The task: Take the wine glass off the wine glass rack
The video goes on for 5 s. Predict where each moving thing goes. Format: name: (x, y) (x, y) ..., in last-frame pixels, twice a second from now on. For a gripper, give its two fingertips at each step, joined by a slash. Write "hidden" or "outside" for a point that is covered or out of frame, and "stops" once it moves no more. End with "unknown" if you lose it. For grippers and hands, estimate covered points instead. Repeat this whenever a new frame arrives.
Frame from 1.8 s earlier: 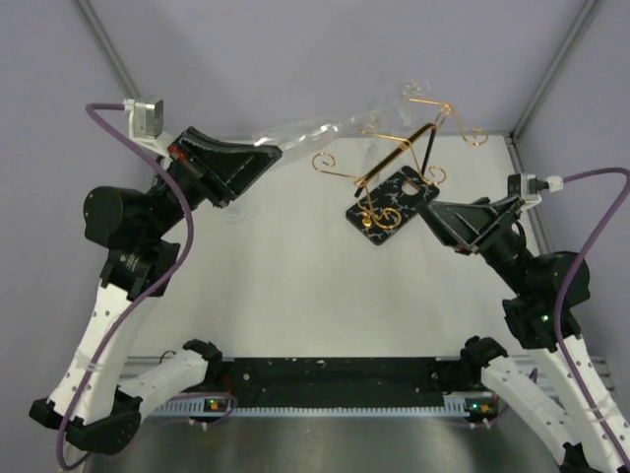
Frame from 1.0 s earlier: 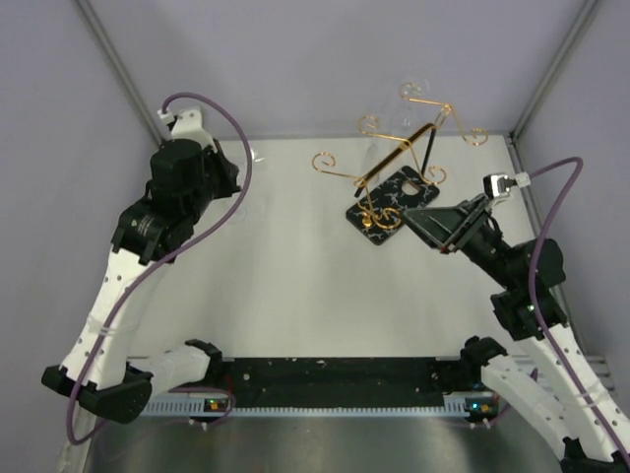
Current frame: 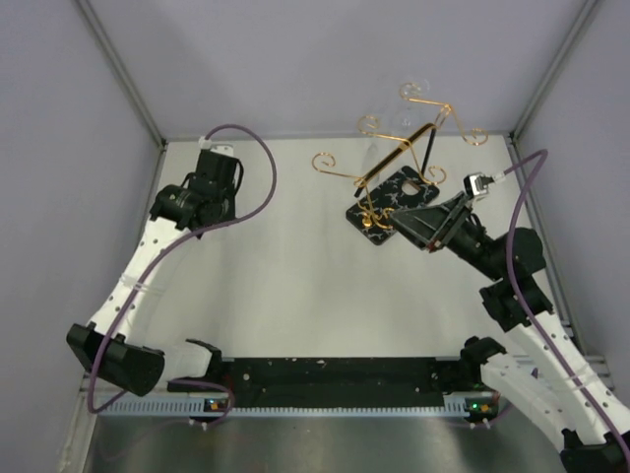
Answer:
robot's left gripper: (221, 216)/(221, 216) (207, 214)/(207, 214) (202, 205)/(202, 205) (197, 206)/(202, 205) (193, 200)/(205, 197) (191, 189)/(204, 186) (226, 176)/(238, 174) (287, 169)/(297, 168) (304, 134)/(314, 132) (328, 140)/(328, 140) (357, 154)/(357, 154)
robot's right gripper: (392, 211)/(389, 216) (386, 212)/(384, 218) (378, 208)/(376, 215) (377, 209)/(375, 215) (377, 209)/(375, 216) (376, 205)/(375, 212) (390, 180)/(400, 186) (402, 202)/(406, 203) (407, 211)/(407, 212) (410, 218)/(410, 218) (409, 229)/(409, 229)

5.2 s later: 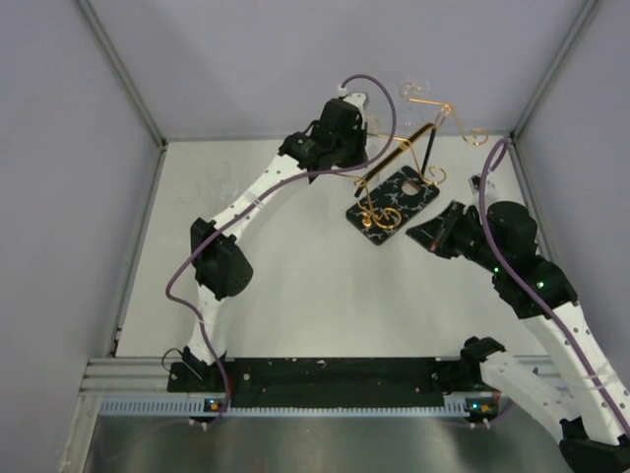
ribbed clear champagne flute: (372, 151) (374, 152) hidden hidden hidden hidden hidden hidden hidden (389, 205) (389, 205)
clear wine glass: (403, 108) (401, 110) (394, 116) (381, 125) (376, 133) (372, 143) stops
gold wire glass rack with black marble base: (399, 175) (399, 176) (402, 182) (406, 189) (412, 193) (421, 199) stops
robot's left gripper: (364, 160)/(364, 160) (368, 174)/(368, 174) (385, 182)/(385, 182) (406, 201)/(406, 201) (426, 210)/(426, 210) (449, 225)/(449, 225) (441, 225)/(441, 225) (417, 208)/(417, 208) (382, 212)/(383, 213) (338, 230)/(350, 235) (320, 242)/(336, 250)
robot's right gripper: (409, 230)/(409, 230) (408, 232)/(408, 232) (412, 241)/(412, 241) (429, 255)/(429, 255) (443, 262)/(444, 262) (449, 268)/(450, 268) (451, 271)/(452, 272) (442, 270)/(443, 270) (422, 236)/(430, 238) (403, 170)/(415, 174) (400, 146)/(412, 152)

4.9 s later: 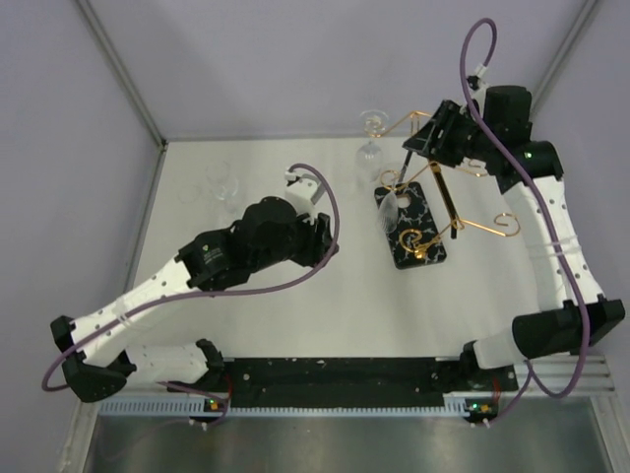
ribbed clear champagne flute: (389, 205) (389, 205) (389, 205) (389, 205) (389, 206) (390, 207) (390, 204) (391, 204) (400, 205) (400, 185) (397, 159)
robot's left gripper: (321, 240)/(337, 247) (316, 248)/(334, 256) (317, 248)/(334, 256) (317, 248)/(335, 256) (318, 249)/(335, 257) (319, 249)/(336, 256) (320, 251)/(336, 258) (321, 250)/(337, 257) (322, 251)/(338, 257) (323, 252)/(339, 258) (328, 251)/(346, 259)
robot's right gripper: (405, 145)/(417, 151) (396, 148)/(407, 154) (394, 156)/(403, 161) (393, 162)/(400, 166) (395, 166)/(398, 168) (397, 173)/(398, 173) (397, 167)/(397, 167) (398, 173)/(398, 173) (410, 172)/(410, 172) (412, 153)/(412, 153) (411, 123)/(411, 123)

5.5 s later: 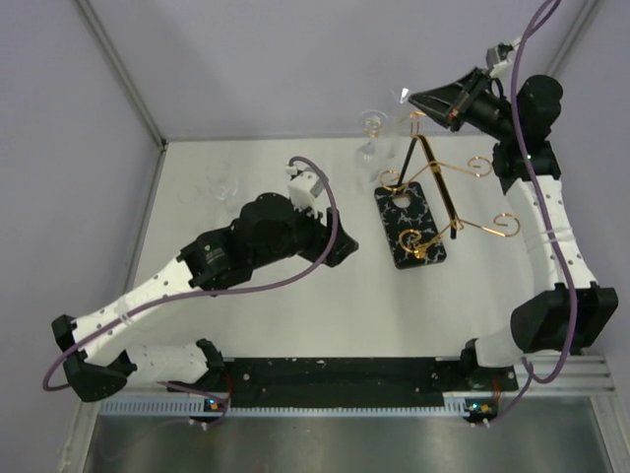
ribbed clear champagne flute: (394, 131) (401, 120) (415, 122) (423, 123) (402, 132) (387, 139) (377, 151) (374, 156) (375, 158) (375, 158) (372, 165)
robot's left gripper: (335, 236)/(357, 245) (355, 211)/(374, 217) (359, 166)/(364, 166) (358, 157)/(348, 153) (358, 156)/(342, 151) (356, 156)/(340, 151) (353, 155)/(342, 152) (351, 158)/(342, 154) (347, 157)/(339, 154) (339, 160)/(337, 160) (336, 169)/(335, 169)
robot's right gripper: (409, 98)/(409, 98) (429, 88)/(429, 88) (454, 100)/(454, 100) (471, 105)/(471, 105) (454, 111)/(454, 111) (438, 116)/(438, 116) (431, 124)/(431, 124) (442, 131)/(441, 131) (449, 142)/(445, 146) (452, 141)/(446, 148) (460, 152)/(449, 163)

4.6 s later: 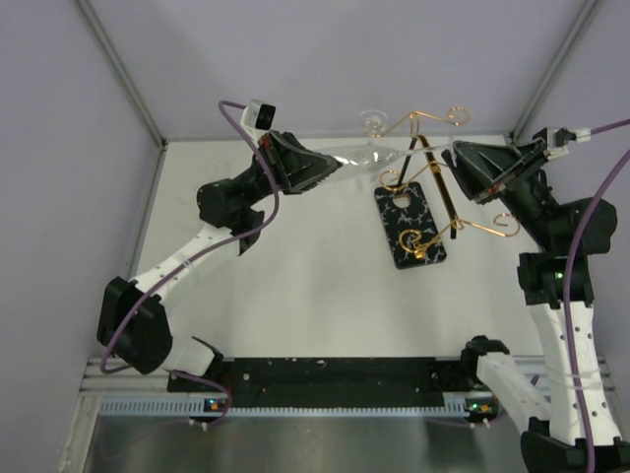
ribbed clear champagne flute: (375, 158) (372, 166) (350, 167) (307, 158) (284, 164) (272, 164) (273, 172) (278, 183) stops
robot's left gripper: (339, 161)/(337, 160) (336, 171)/(335, 171) (333, 163)/(333, 163) (294, 151)/(295, 151) (282, 169)/(283, 168) (281, 165)/(283, 165) (275, 166)/(277, 166) (273, 176)/(278, 175) (268, 171)/(276, 170) (272, 166)/(282, 165) (273, 154)/(283, 153)
robot's right gripper: (453, 141)/(445, 149) (462, 154)/(452, 165) (460, 161)/(451, 172) (457, 163)/(449, 174) (448, 168)/(442, 179) (441, 173)/(436, 184) (432, 171)/(428, 183) (428, 173)/(424, 186) stops

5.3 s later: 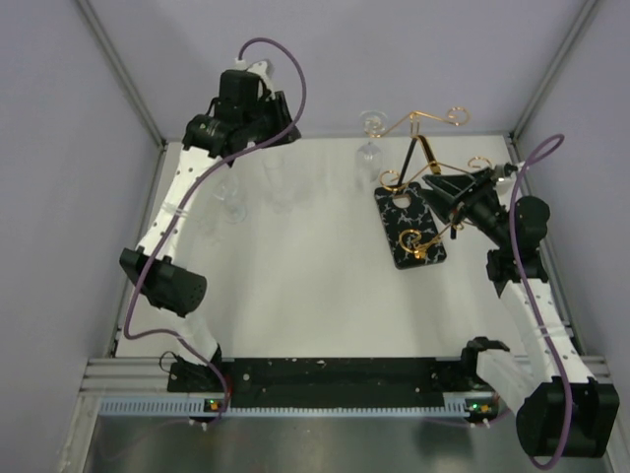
clear wine glass: (370, 147) (370, 147) (370, 147) (370, 146) (371, 144) (372, 141) (372, 139) (369, 141) (368, 143) (378, 138) (385, 135)
robot's left gripper: (287, 137)/(298, 135) (335, 123)/(341, 117) (349, 127)/(355, 118) (359, 121)/(364, 111) (366, 119)/(369, 112) (368, 118)/(369, 115) (369, 117)/(369, 117) (365, 118)/(365, 118) (363, 124)/(363, 124) (374, 111)/(374, 111) (376, 112)/(376, 112)

